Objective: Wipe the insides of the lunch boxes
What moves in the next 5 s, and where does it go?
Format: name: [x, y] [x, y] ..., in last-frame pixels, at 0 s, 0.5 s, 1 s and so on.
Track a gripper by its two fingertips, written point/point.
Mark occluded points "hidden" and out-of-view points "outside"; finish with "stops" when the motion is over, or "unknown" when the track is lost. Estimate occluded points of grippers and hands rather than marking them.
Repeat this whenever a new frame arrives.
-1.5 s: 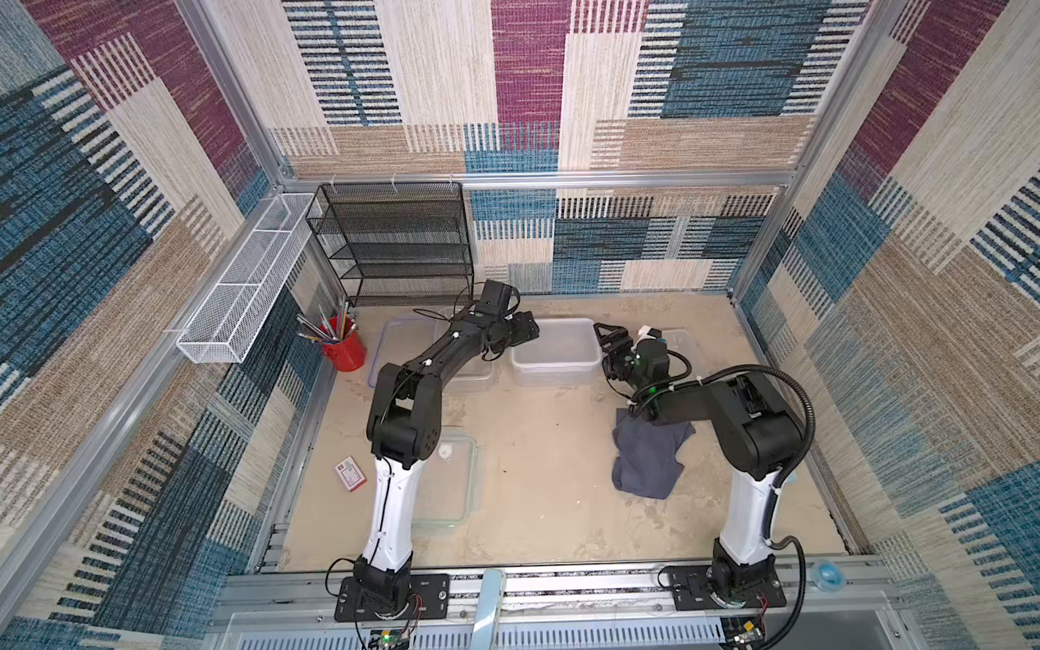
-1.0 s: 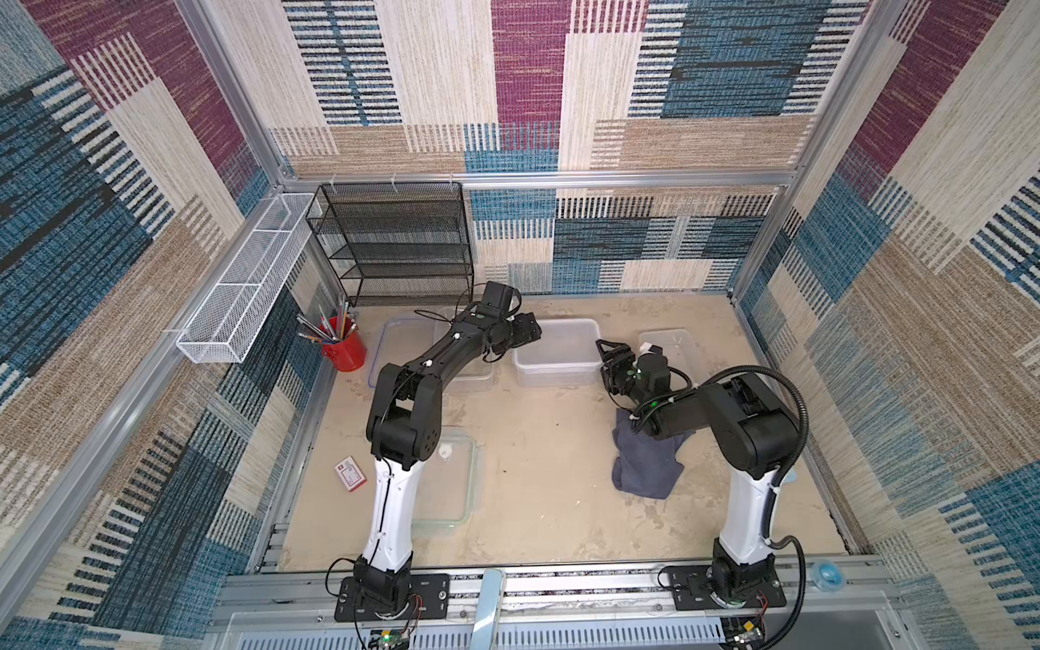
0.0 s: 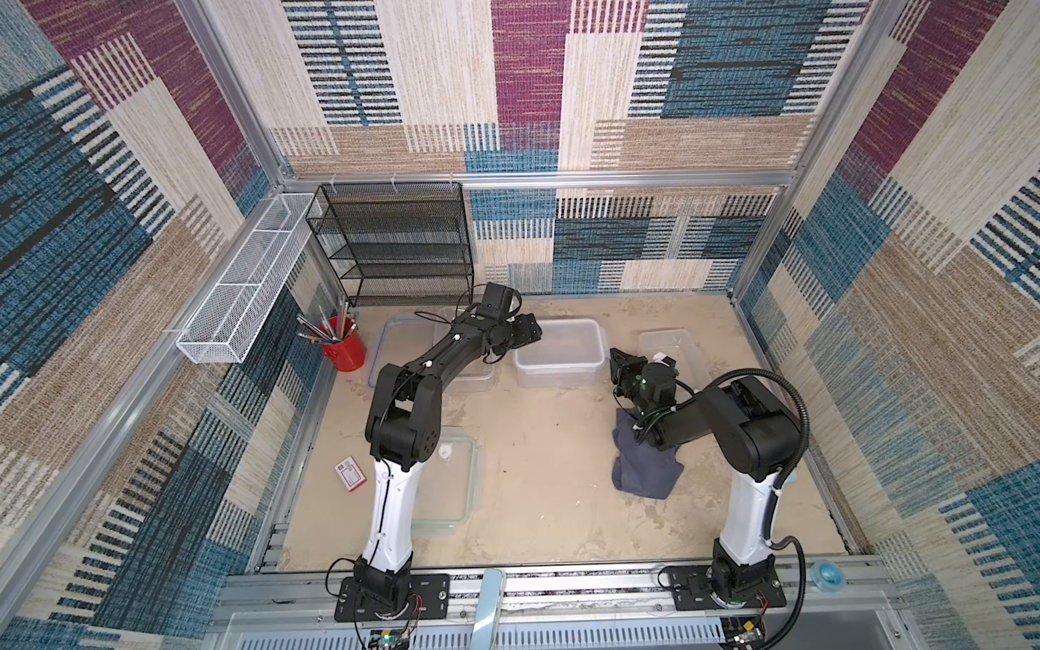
robot's left gripper: [516, 346]/[541, 336] [516, 346]/[541, 336] [514, 344]/[543, 335] [510, 337]/[539, 326] [533, 347]/[558, 333] [525, 335]/[550, 319] [505, 345]/[529, 326] [520, 354]/[532, 330] [528, 364]/[539, 339] [528, 364]/[536, 340] [530, 355]/[535, 333]
robot's right gripper: [612, 348]/[612, 351] [617, 343]/[617, 349] [618, 317]/[629, 343] [601, 300]/[625, 320] [577, 309]/[591, 317] [580, 333]/[583, 335] stops

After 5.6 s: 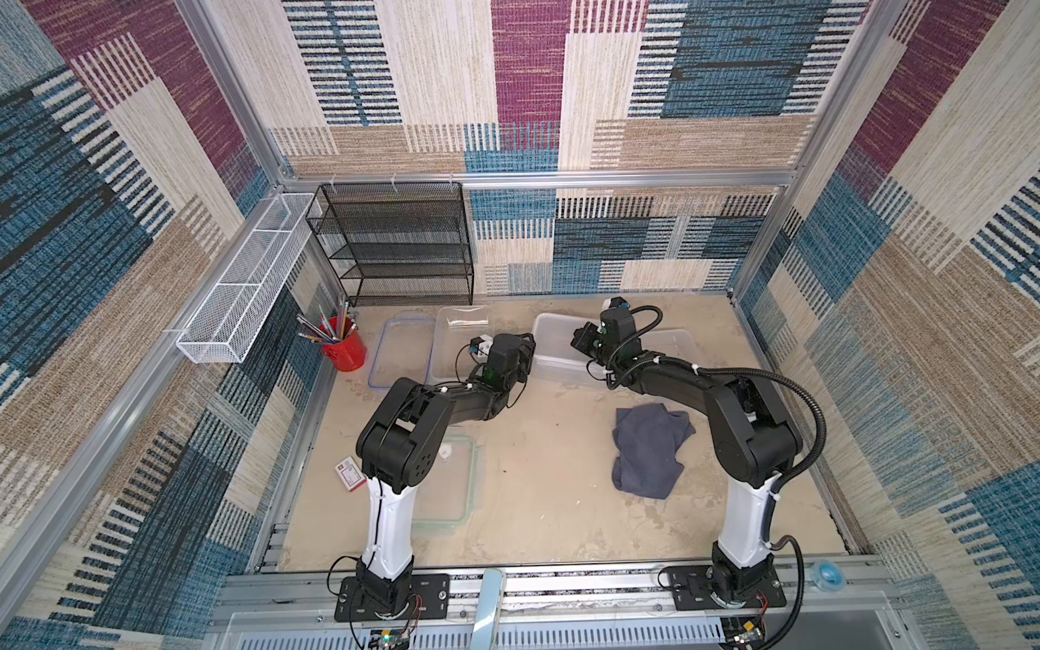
robot's left gripper: [529, 349]/[532, 334] [526, 343]/[528, 336] [522, 349]/[528, 331] [528, 353]/[535, 333] [532, 345]/[537, 325] [532, 343]/[534, 331] [534, 344]/[536, 328] [536, 345]/[537, 328] [536, 343]/[536, 331] [534, 342]/[534, 335] [542, 329]/[543, 322]

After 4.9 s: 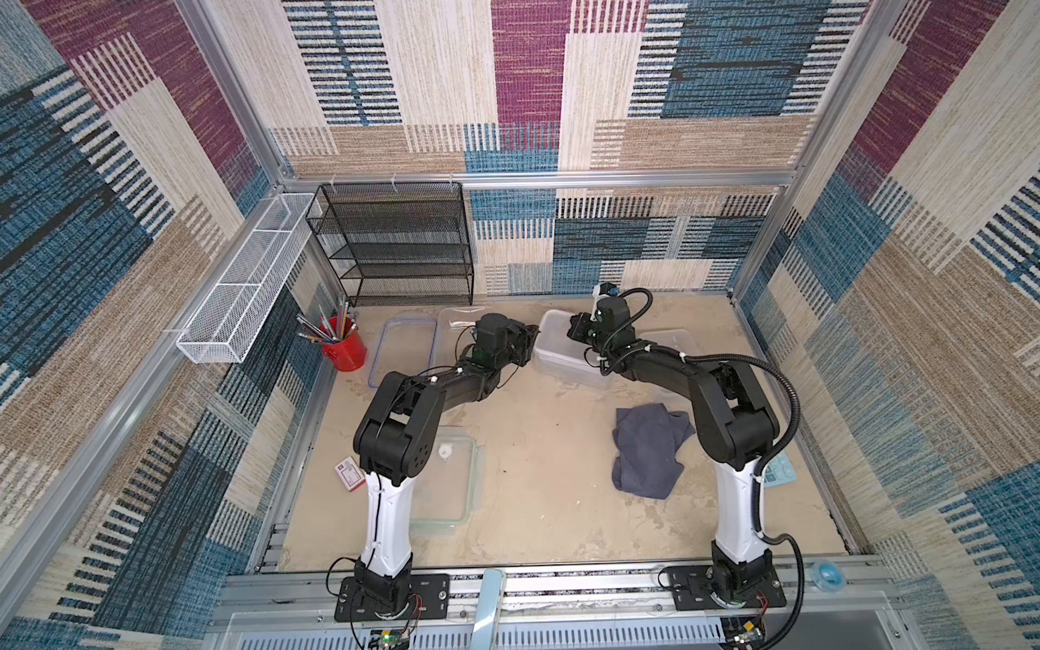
robot's left gripper: [537, 329]/[538, 326] [536, 341]/[541, 319] [526, 349]/[536, 325] [537, 348]/[543, 324] [539, 341]/[543, 321] [540, 339]/[544, 324] [539, 338]/[544, 324] [538, 338]/[545, 326] [537, 339]/[546, 328] [544, 306]/[545, 305] [536, 284]/[551, 271]

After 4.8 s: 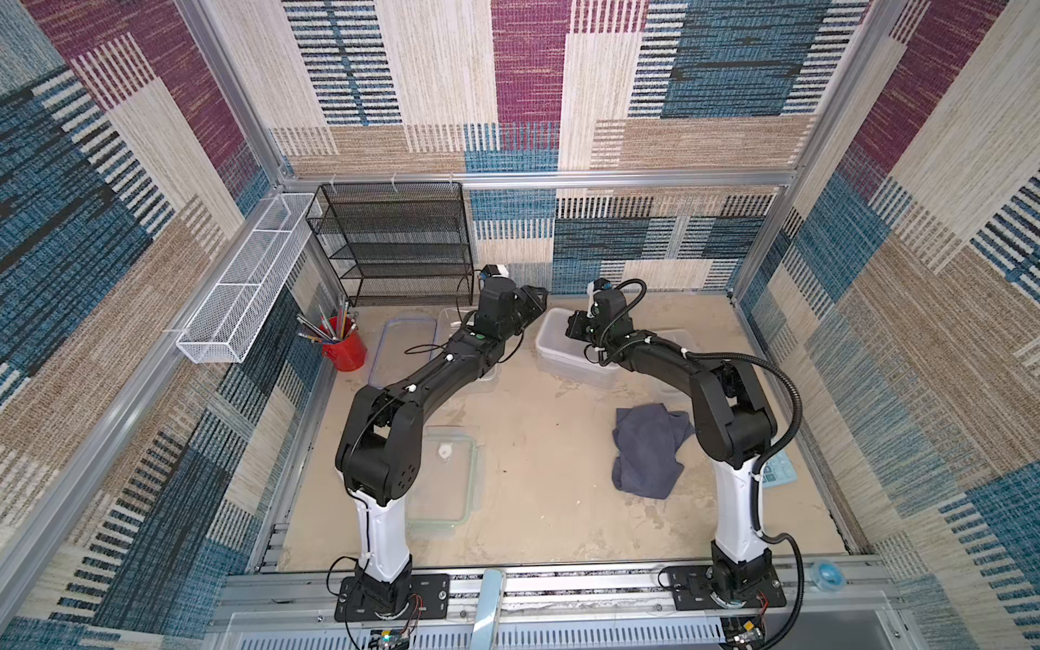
translucent white lunch box: [582, 346] [583, 346] [582, 358] [581, 370] [572, 366] stops
robot's left gripper: [537, 297]/[545, 290] [545, 328]/[564, 313] [529, 374]/[561, 355] [548, 387]/[575, 367] [541, 351]/[566, 333] [532, 361]/[559, 344] [539, 371]/[566, 355] stops
robot's right gripper: [571, 323]/[571, 323] [580, 288]/[609, 292] [582, 325]/[610, 327] [584, 343]/[608, 349] [582, 354]/[604, 365] [593, 369]/[616, 385] [588, 365]/[599, 384] [597, 360]/[597, 377] stops

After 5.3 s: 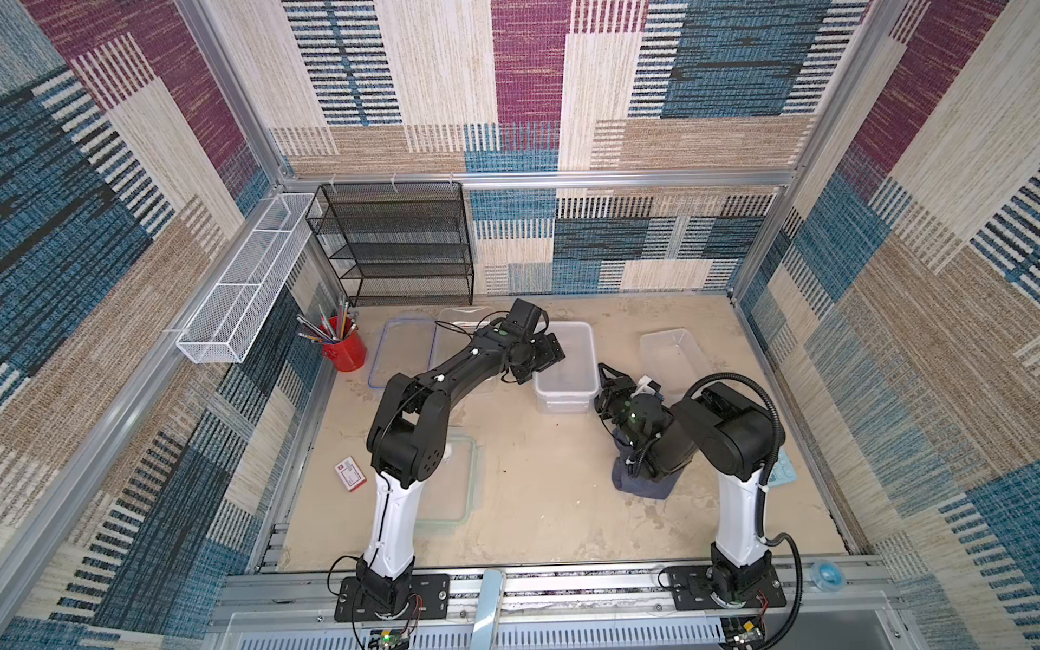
robot's right gripper: [598, 365]/[594, 378] [596, 359]/[592, 372] [599, 362]/[597, 366] [601, 364]/[600, 368] [608, 364]/[606, 371] [602, 360]/[601, 367] [600, 361]/[598, 371] [598, 360]/[597, 368] [596, 358]/[596, 365] [594, 353]/[597, 361] [594, 350]/[599, 357]

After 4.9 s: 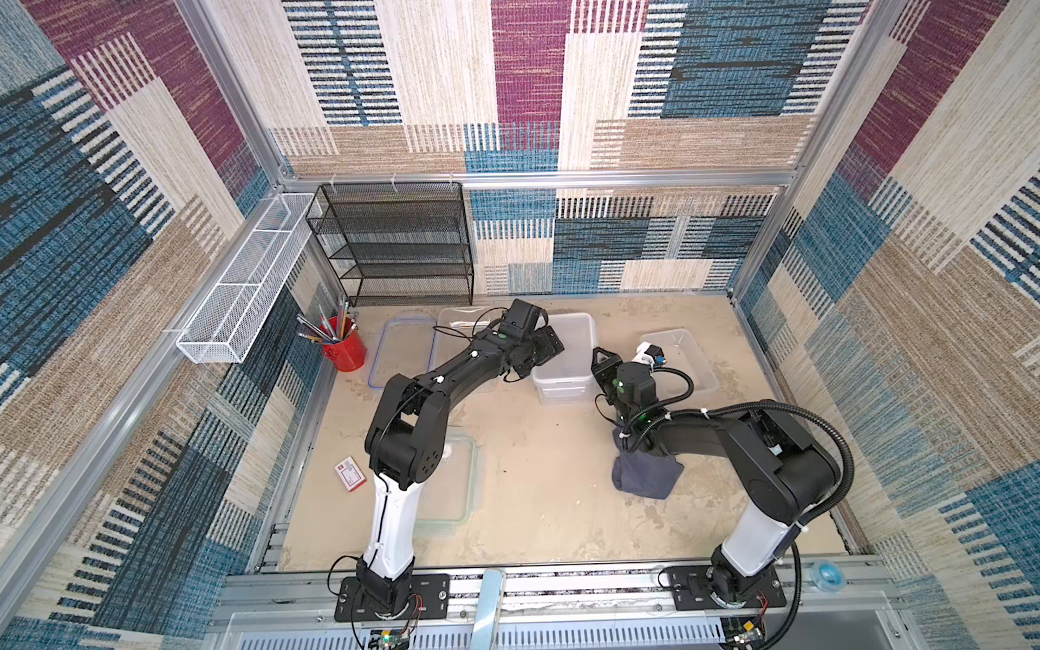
robot's left gripper: [539, 372]/[564, 355] [539, 370]/[564, 352] [537, 371]/[562, 355] [541, 375]/[566, 358] [551, 384]/[575, 366] [532, 380]/[556, 359] [539, 399]/[555, 370] [550, 383]/[555, 356] [551, 371]/[552, 356] stops
robot's right gripper: [594, 350]/[598, 358] [593, 347]/[600, 354] [596, 355]/[606, 362] [601, 359]/[609, 363] [607, 332]/[627, 347] [599, 320]/[613, 324] [586, 355]/[586, 355] stops

